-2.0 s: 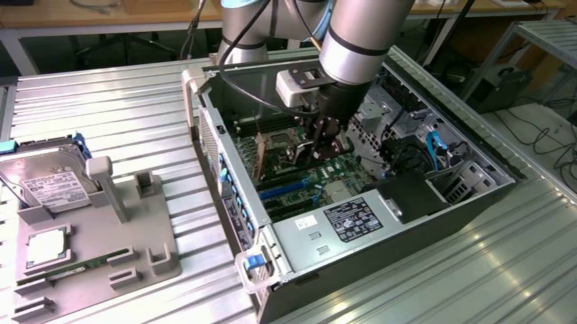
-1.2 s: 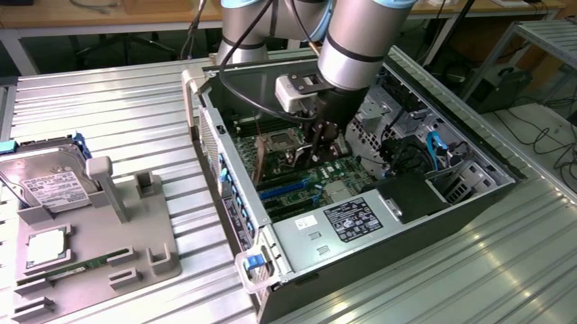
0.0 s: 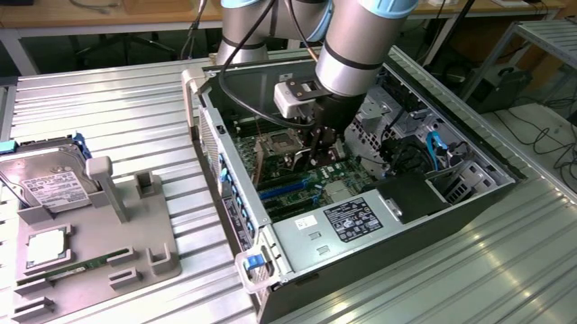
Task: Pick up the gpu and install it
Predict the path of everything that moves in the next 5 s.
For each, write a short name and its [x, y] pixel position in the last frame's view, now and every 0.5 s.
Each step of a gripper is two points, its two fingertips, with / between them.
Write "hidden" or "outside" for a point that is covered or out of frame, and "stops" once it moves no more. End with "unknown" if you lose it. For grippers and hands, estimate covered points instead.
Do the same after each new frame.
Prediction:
black graphics card: [308, 161] [308, 161] [308, 161] [306, 162] [304, 163] [302, 165] [300, 167] [298, 169] [295, 171] stops
gripper: [306, 159]/[310, 167] [306, 159]/[311, 167] [307, 159]/[311, 166] [307, 159]/[311, 166] [303, 161]/[308, 169] [302, 164]/[307, 172] [300, 165]/[305, 173] [297, 168]/[301, 175] [295, 169]/[299, 177] [293, 170]/[298, 178] [290, 171]/[295, 179]

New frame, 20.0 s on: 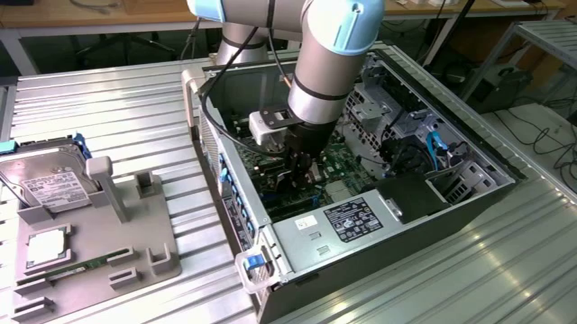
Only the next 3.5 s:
gripper: [286, 182]/[290, 189] [286, 182]/[290, 190] [285, 180]/[291, 191] [287, 174]/[293, 185] [289, 166]/[295, 177] [291, 159]/[297, 170] [293, 163]/[295, 167] [294, 165]/[294, 165]

